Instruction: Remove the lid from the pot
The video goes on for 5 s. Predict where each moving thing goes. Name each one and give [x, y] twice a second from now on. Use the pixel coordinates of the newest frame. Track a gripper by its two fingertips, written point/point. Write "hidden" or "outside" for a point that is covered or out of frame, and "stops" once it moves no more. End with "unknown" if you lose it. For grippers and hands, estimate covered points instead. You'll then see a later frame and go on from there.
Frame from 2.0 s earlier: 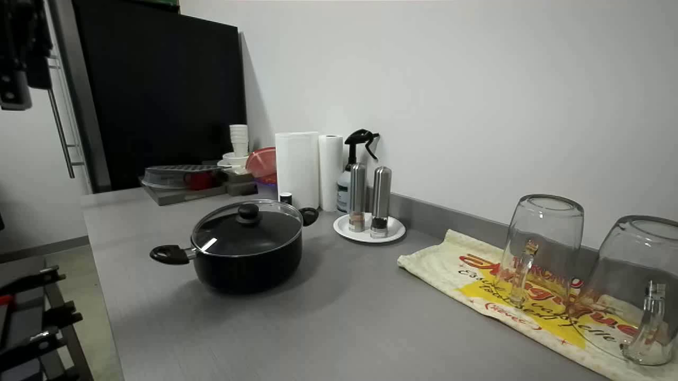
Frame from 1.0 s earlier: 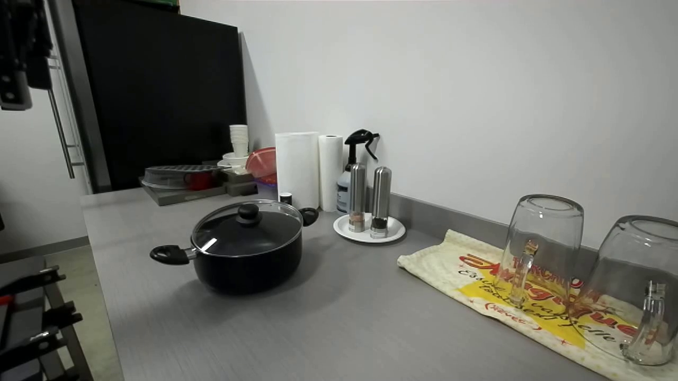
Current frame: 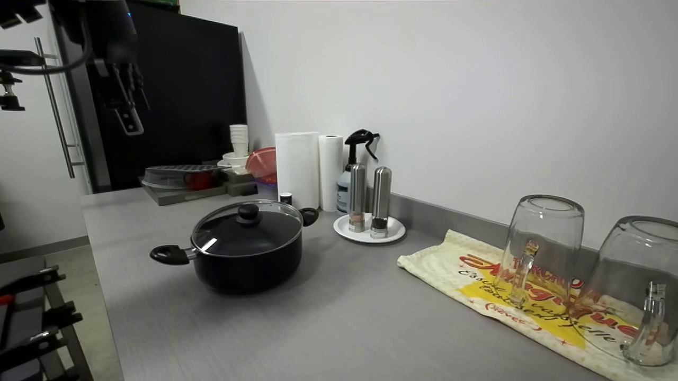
gripper: [136, 132]/[144, 113] [136, 130]/[144, 111] [147, 125]/[152, 107] [190, 124]/[188, 109] [201, 154]/[199, 138] [210, 171]/[210, 153] [228, 173]/[227, 155] [235, 189]/[234, 171] [250, 195]/[248, 176] [261, 205]/[260, 186] [254, 212]/[255, 193]

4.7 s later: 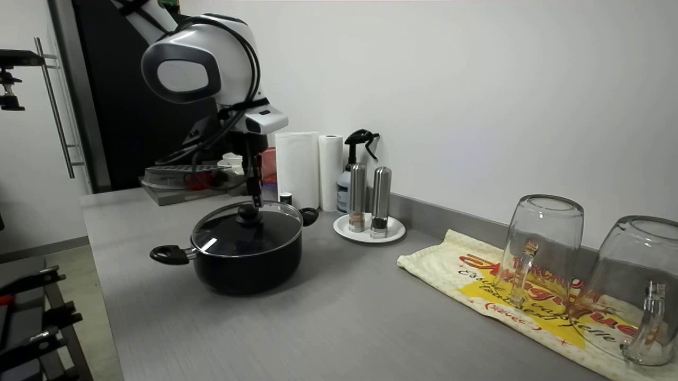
glass pot lid with black knob: [247, 228] [247, 228] [247, 228] [247, 228] [247, 228] [247, 224] [248, 218] [249, 211] [241, 194] [209, 187] [166, 190]
gripper: [258, 207]/[258, 188] [252, 214]/[253, 194] [245, 220]/[247, 200] [244, 220]/[246, 200] [243, 220]/[245, 200] [243, 221]/[244, 207] [243, 220]/[244, 210] [245, 208]/[245, 198] [239, 185]/[238, 176] [208, 176]/[205, 169] [165, 179]/[158, 173]

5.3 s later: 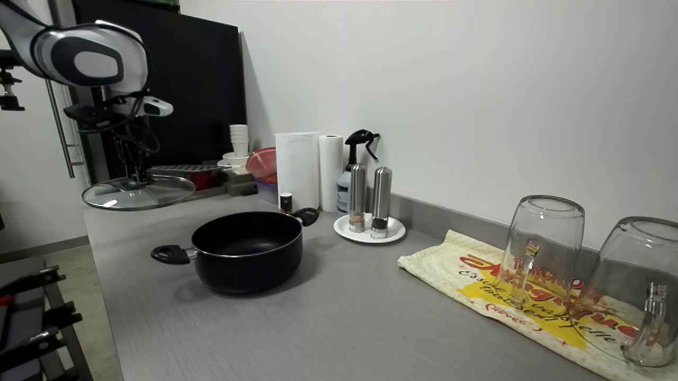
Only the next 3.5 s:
glass pot lid with black knob: [139, 193] [134, 204] [148, 211] [159, 216] [167, 219] [173, 222] [172, 226] [172, 228]
gripper: [143, 181]/[134, 176] [139, 191]/[128, 188] [156, 199]/[145, 196] [166, 205]/[157, 202] [174, 207]/[165, 204] [174, 214]/[166, 210] stops

